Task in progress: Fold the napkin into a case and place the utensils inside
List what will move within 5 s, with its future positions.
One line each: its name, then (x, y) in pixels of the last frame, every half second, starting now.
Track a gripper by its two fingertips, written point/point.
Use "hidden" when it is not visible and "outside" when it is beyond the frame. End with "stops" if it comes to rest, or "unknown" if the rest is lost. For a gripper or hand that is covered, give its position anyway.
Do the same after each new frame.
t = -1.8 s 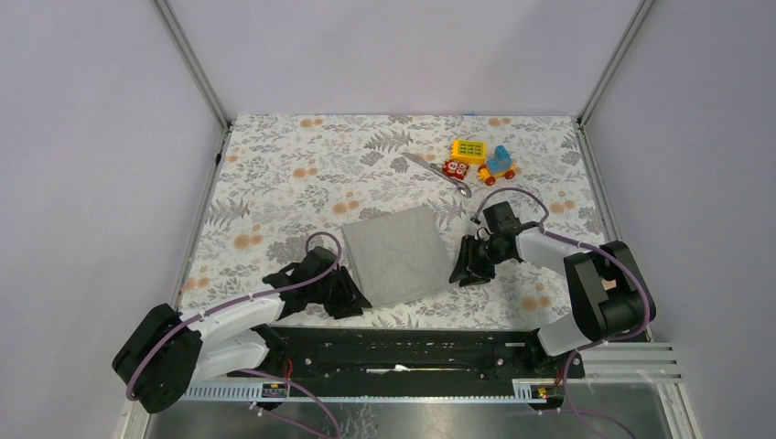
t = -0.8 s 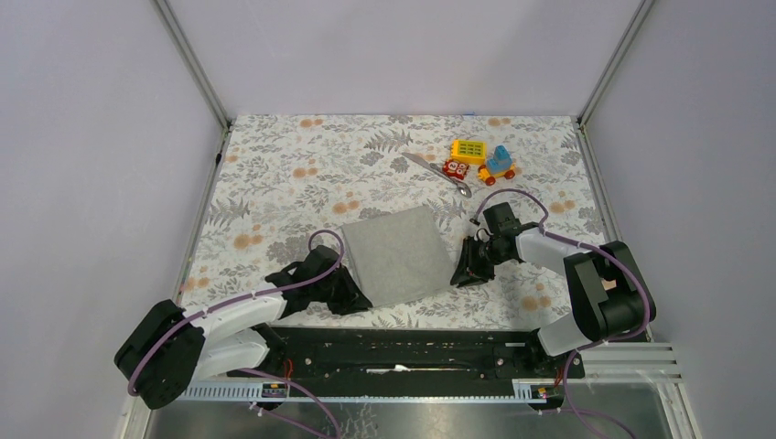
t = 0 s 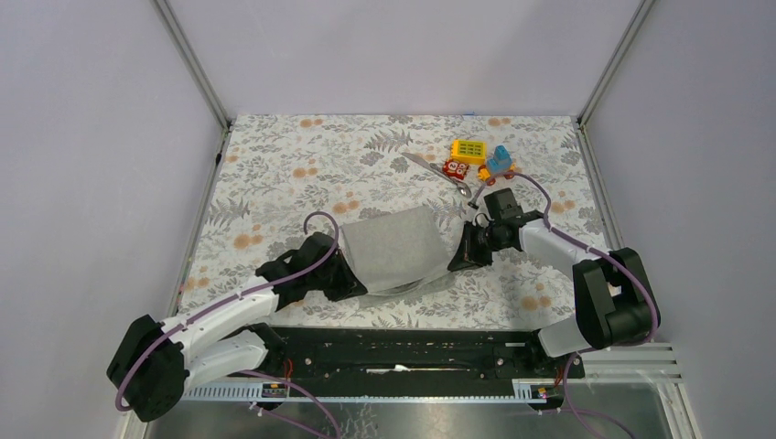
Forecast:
grey cloth napkin: (398, 253) (398, 253) (397, 255) (396, 256) (396, 256) (396, 256) (397, 255) (396, 247) (389, 228) (393, 241) (396, 251)
robot's left gripper: (365, 290)/(365, 290) (361, 290)/(362, 290) (363, 291)/(363, 291) (363, 302)/(363, 302) (364, 303)/(364, 303) (364, 303)/(364, 303) (363, 301)/(364, 301) (350, 195)/(350, 195) (334, 154)/(334, 154) (342, 214)/(343, 214) (360, 283)/(360, 283)
robot's right gripper: (450, 268)/(450, 268) (448, 268)/(448, 268) (449, 276)/(451, 277) (445, 274)/(456, 283) (446, 280)/(455, 287) (447, 282)/(453, 287) (448, 277)/(448, 277) (423, 178)/(423, 178) (407, 142)/(407, 142) (419, 193)/(419, 193) (435, 247)/(435, 247)

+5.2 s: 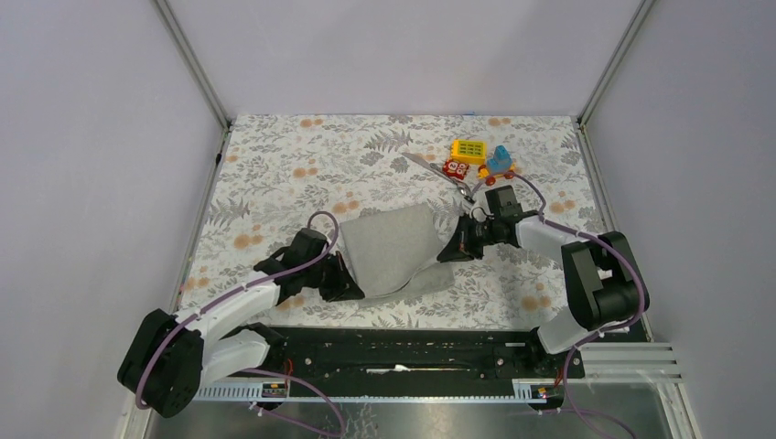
robot's left gripper: (363, 294)/(363, 294) (358, 301)/(358, 301) (360, 301)/(360, 301) (360, 307)/(361, 307) (360, 293)/(366, 290) (367, 305)/(370, 303) (358, 248)/(359, 247) (359, 252)/(360, 252) (353, 237)/(355, 236) (350, 233)/(355, 229) (353, 227)/(356, 225)
robot's right gripper: (439, 259)/(439, 259) (441, 269)/(441, 269) (442, 269)/(442, 269) (443, 272)/(444, 273) (434, 261)/(448, 263) (425, 274)/(441, 278) (384, 264)/(393, 266) (365, 298)/(371, 300) (341, 284)/(349, 286) (347, 266)/(363, 267) (386, 204)/(404, 213)

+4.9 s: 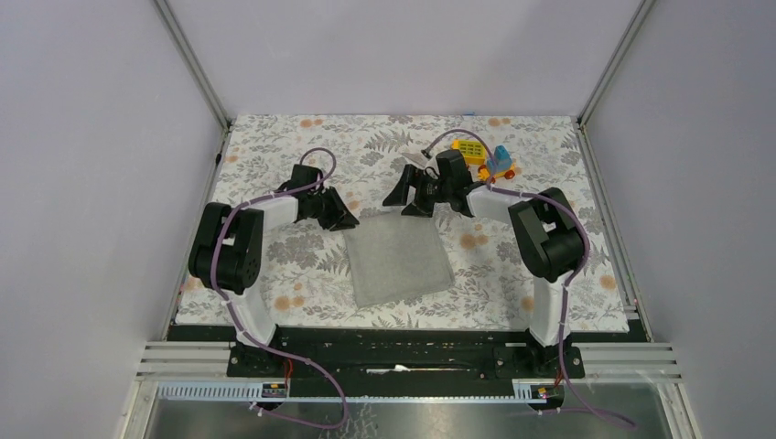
robot's left gripper: (354, 224)/(357, 222) (352, 225)/(354, 223) (346, 216)/(357, 208) (341, 265)/(354, 259) (354, 281)/(358, 280) (367, 288)/(370, 286) stops
robot's right gripper: (384, 203)/(402, 211) (409, 199)/(423, 210) (426, 207)/(445, 215) (442, 253)/(460, 259) (450, 272)/(464, 276) (452, 271)/(459, 273) (450, 269)/(458, 272) (449, 268)/(460, 272) (449, 268)/(460, 273) (444, 264)/(455, 270) (439, 261)/(454, 269)

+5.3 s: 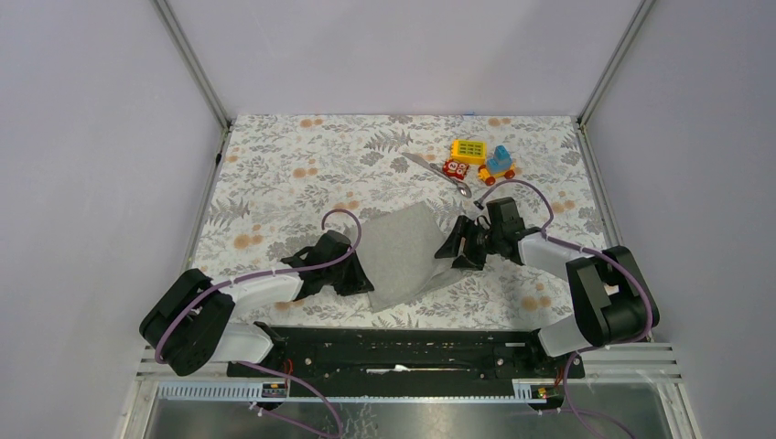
robot's left gripper: (371, 289)/(373, 288) (372, 289)/(373, 288) (372, 289)/(374, 288) (372, 289)/(374, 288) (372, 289)/(374, 288) (359, 289)/(371, 283) (331, 271)/(347, 257) (330, 272)/(345, 259) (329, 274)/(345, 261) (341, 262)/(351, 254) (362, 234)/(365, 231)
robot's right gripper: (435, 255)/(450, 264) (431, 250)/(448, 261) (429, 249)/(445, 258) (432, 253)/(446, 261) (445, 263)/(447, 264) (418, 254)/(418, 254) (369, 240)/(369, 240) (355, 233)/(355, 233) (350, 232)/(355, 234) (350, 216)/(362, 222) (394, 200)/(399, 204)

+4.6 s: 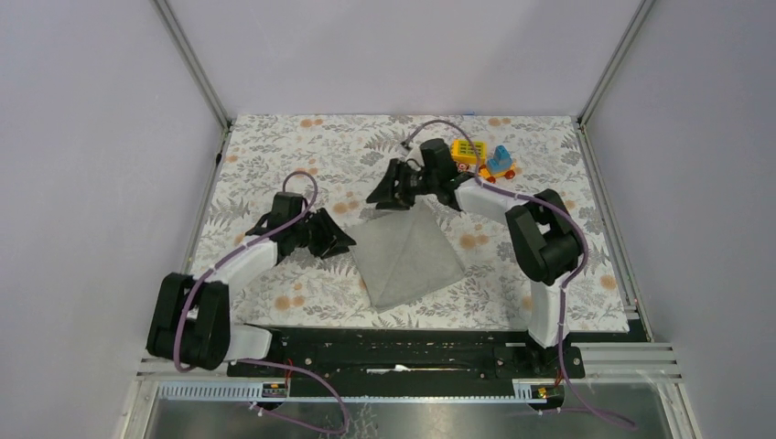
robot's left gripper: (349, 248)/(355, 243) (361, 237)/(364, 234) (357, 248)/(360, 246) (343, 222)/(355, 215) (344, 231)/(351, 227) (345, 228)/(348, 226) (345, 227)/(348, 226) (345, 230)/(347, 229) (344, 229)/(344, 229) (343, 234)/(343, 234) (341, 237)/(344, 235)
robot's right gripper: (368, 201)/(376, 206) (396, 204)/(401, 208) (396, 205)/(401, 209) (397, 204)/(403, 207) (397, 215)/(403, 219) (393, 217)/(399, 220) (391, 219)/(397, 222) (391, 219)/(397, 222) (391, 213)/(397, 217) (399, 204)/(406, 209) (400, 202)/(407, 208)

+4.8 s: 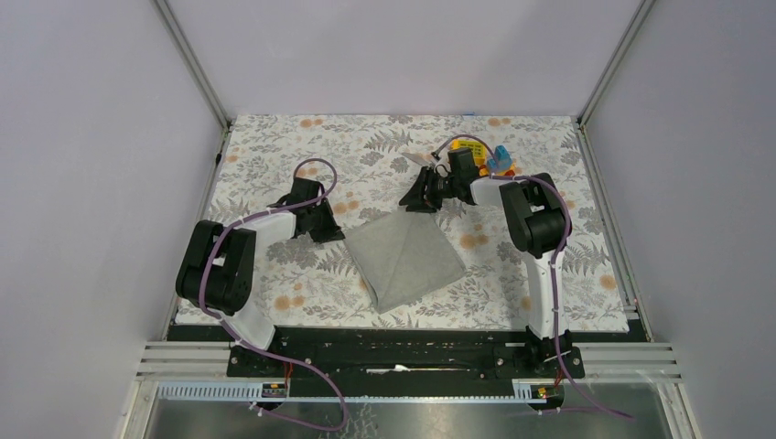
robot's left gripper: (343, 236)/(343, 236) (339, 229)/(345, 226) (357, 236)/(357, 236) (358, 234)/(358, 234) (358, 234)/(358, 234) (357, 233)/(357, 233) (344, 219)/(352, 215) (301, 212)/(317, 202) (289, 217)/(305, 206) stops
robot's right gripper: (400, 203)/(407, 208) (389, 213)/(397, 218) (360, 272)/(369, 279) (360, 280)/(371, 287) (365, 296)/(377, 302) (363, 300)/(378, 300) (361, 283)/(376, 277) (370, 303)/(386, 294) (366, 303)/(377, 296) (365, 302)/(377, 294) (368, 306)/(382, 297)

